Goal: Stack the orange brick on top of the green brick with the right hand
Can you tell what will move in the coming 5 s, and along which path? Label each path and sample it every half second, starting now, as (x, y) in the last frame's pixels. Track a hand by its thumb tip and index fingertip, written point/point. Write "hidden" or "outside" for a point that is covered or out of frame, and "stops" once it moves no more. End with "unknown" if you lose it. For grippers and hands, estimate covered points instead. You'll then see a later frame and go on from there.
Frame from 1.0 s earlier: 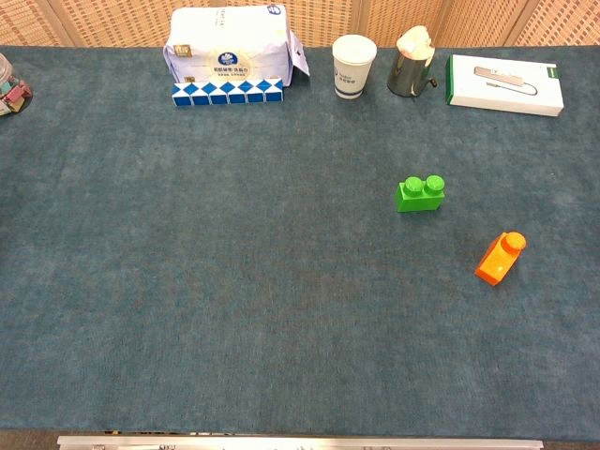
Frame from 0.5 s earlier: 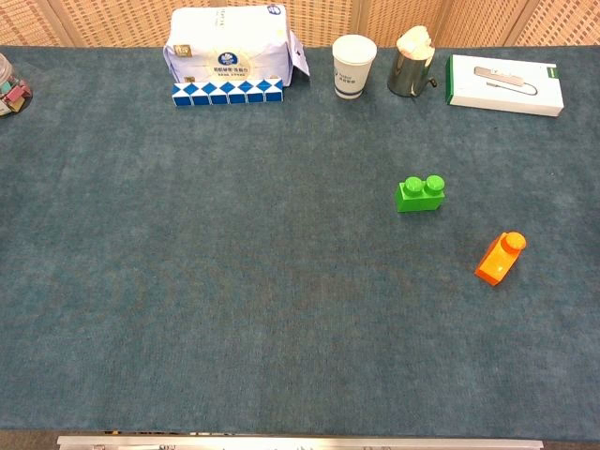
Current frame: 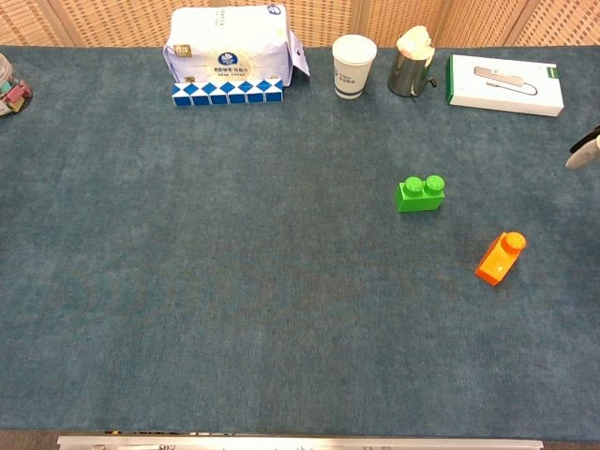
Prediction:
orange brick: (501, 258) (501, 258) (501, 258) (501, 258) (501, 258) (501, 258) (503, 260) (500, 245) (499, 196) (479, 175) (461, 171)
right robot hand: (598, 217)/(569, 165) (578, 245)/(533, 200) (557, 252)/(513, 213) (542, 259)/(498, 223) (535, 264)/(495, 230) (527, 264)/(494, 236) (522, 261)/(499, 240) (520, 247)/(499, 224) (518, 200)/(499, 174) (497, 184)/(484, 156) (477, 181)/(469, 153)

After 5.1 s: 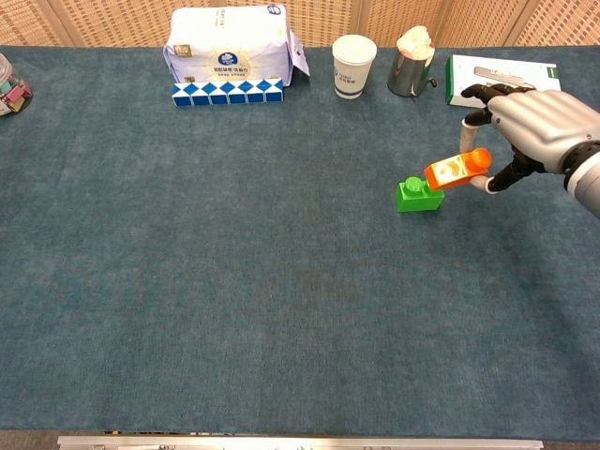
orange brick: (457, 170) (452, 163) (442, 165) (438, 170) (431, 173) (431, 174) (428, 176) (426, 178) (429, 178) (425, 180) (425, 180)
right robot hand: (472, 180)/(466, 152) (467, 174)/(461, 146) (457, 175)/(451, 149) (452, 180)/(446, 154) (445, 182)/(439, 157) (444, 182)/(439, 157) (442, 184)/(437, 159) (440, 187)/(434, 162) (443, 189)/(436, 163) (441, 187)/(430, 153) (446, 177)/(422, 110)

